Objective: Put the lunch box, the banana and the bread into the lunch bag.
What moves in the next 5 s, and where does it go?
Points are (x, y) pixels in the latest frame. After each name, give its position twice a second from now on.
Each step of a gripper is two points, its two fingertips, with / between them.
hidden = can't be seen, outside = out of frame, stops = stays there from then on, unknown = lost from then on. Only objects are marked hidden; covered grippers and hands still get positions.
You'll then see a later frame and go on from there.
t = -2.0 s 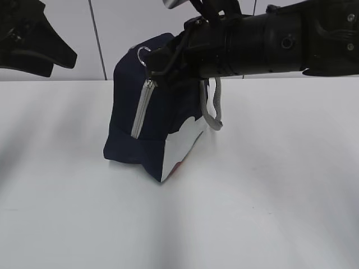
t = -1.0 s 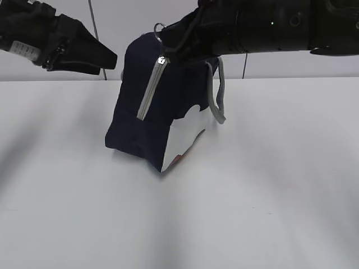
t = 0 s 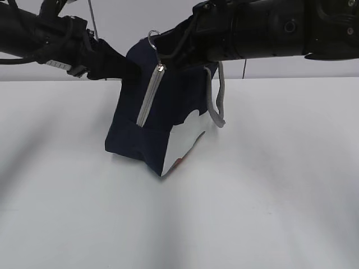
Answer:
navy and white lunch bag: (162, 105) (162, 106) (161, 109) (160, 112) (157, 115) (154, 117) (152, 119) (150, 122) (148, 123) (146, 124) (144, 125)
robot's left gripper: (134, 70)/(142, 73) (136, 74)/(136, 75) (135, 88)/(135, 88) (136, 97)/(136, 97) (132, 98)/(132, 98) (129, 104)/(129, 104) (126, 107)/(126, 107) (121, 114)/(121, 114) (116, 120)/(116, 120) (113, 123)/(113, 123) (112, 125)/(112, 125)
robot's right gripper: (158, 44)/(158, 44) (158, 44)/(158, 44) (167, 44)/(167, 44) (169, 42)/(169, 42) (160, 28)/(160, 28) (156, 32)/(156, 32) (155, 24)/(155, 24) (156, 30)/(156, 30) (156, 29)/(156, 29) (152, 32)/(152, 32) (149, 37)/(149, 37)

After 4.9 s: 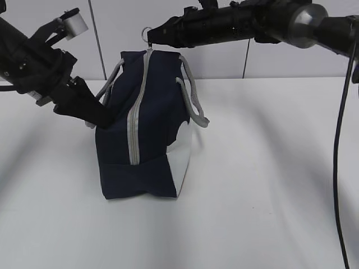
navy and white lunch bag: (145, 125) (143, 124) (138, 124) (134, 123) (132, 123) (131, 124) (131, 124) (131, 125) (131, 123) (131, 121) (132, 119)
robot's left gripper: (112, 125)/(112, 125) (112, 125)/(112, 125) (103, 109)/(104, 109) (101, 67)/(108, 65) (102, 25)/(112, 17) (115, 53)/(125, 43) (126, 60)/(135, 51) (132, 57)/(133, 56) (133, 45)/(134, 45) (139, 49)/(139, 49) (141, 49)/(142, 49)
robot's right gripper: (150, 38)/(150, 38) (149, 38)/(149, 38) (147, 42)/(147, 42) (145, 37)/(145, 37) (145, 38)/(145, 38) (144, 38)/(144, 38) (144, 38)/(144, 38) (146, 36)/(146, 36) (156, 31)/(156, 31) (160, 50)/(160, 50) (160, 63)/(160, 63)

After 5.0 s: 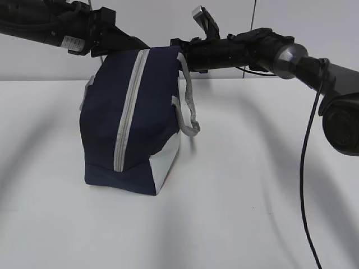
navy and white lunch bag: (132, 119) (131, 119) (129, 118) (125, 118) stops
robot's left gripper: (141, 49)/(142, 49) (141, 49)/(141, 48) (130, 46)/(145, 36) (86, 29)/(106, 20) (21, 36)/(45, 31) outside outside outside stops
robot's right gripper: (160, 63)/(160, 63) (160, 63)/(163, 65) (151, 24)/(165, 29) outside outside (170, 26)/(190, 34) (198, 58)/(222, 60) (213, 41)/(239, 42) (246, 63)/(274, 63) (296, 94)/(327, 93) (304, 110)/(336, 105)

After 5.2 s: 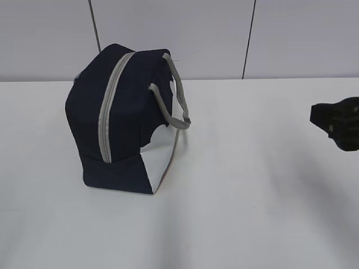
robot's right gripper: (312, 119)/(345, 113) (320, 152)/(350, 136) outside outside stops

